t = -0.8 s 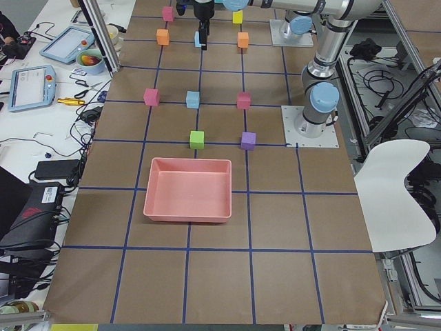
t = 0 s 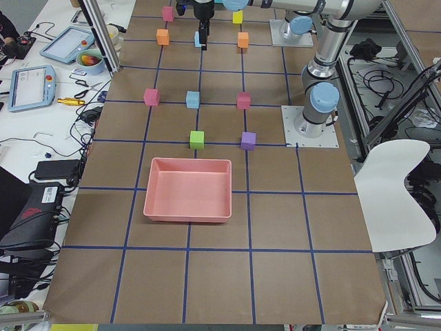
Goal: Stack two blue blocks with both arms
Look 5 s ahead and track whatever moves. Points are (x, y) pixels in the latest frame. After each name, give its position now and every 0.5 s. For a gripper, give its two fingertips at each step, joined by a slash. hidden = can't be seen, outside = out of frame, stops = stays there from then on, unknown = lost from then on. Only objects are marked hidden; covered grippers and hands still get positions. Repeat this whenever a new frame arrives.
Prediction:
light blue block: (200, 39) (200, 39) (200, 39) (200, 39) (200, 39) (199, 39) (189, 30) (174, 44) (173, 53) (175, 61) (176, 66)
left gripper: outside outside outside outside outside (201, 42)/(201, 36) (190, 34)/(190, 28) (175, 48)/(175, 41) (174, 57)/(174, 50) (176, 65)/(176, 58) (177, 70)/(177, 63)
right gripper: (204, 50)/(204, 41) (204, 50)/(204, 41) (204, 50)/(204, 41) (204, 50)/(204, 41) (204, 50)/(204, 41) (204, 50)/(204, 41) (204, 50)/(203, 41) (204, 50)/(203, 42) (199, 58)/(198, 50) (194, 68)/(193, 60) (191, 79)/(189, 70)

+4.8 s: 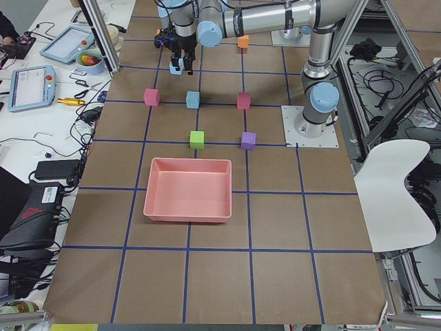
light blue block: (193, 99) (193, 99) (193, 99) (191, 98) (186, 96) (181, 83) (176, 68) (171, 55) (173, 56) stops
right gripper: (190, 74)/(189, 66) (191, 86)/(190, 78) (192, 98)/(191, 90) (191, 102)/(190, 94) (187, 99)/(186, 92) (182, 86)/(181, 79) (177, 72)/(176, 65) (172, 59)/(171, 52) (174, 59)/(172, 53) (176, 60)/(174, 53) (178, 57)/(176, 50)

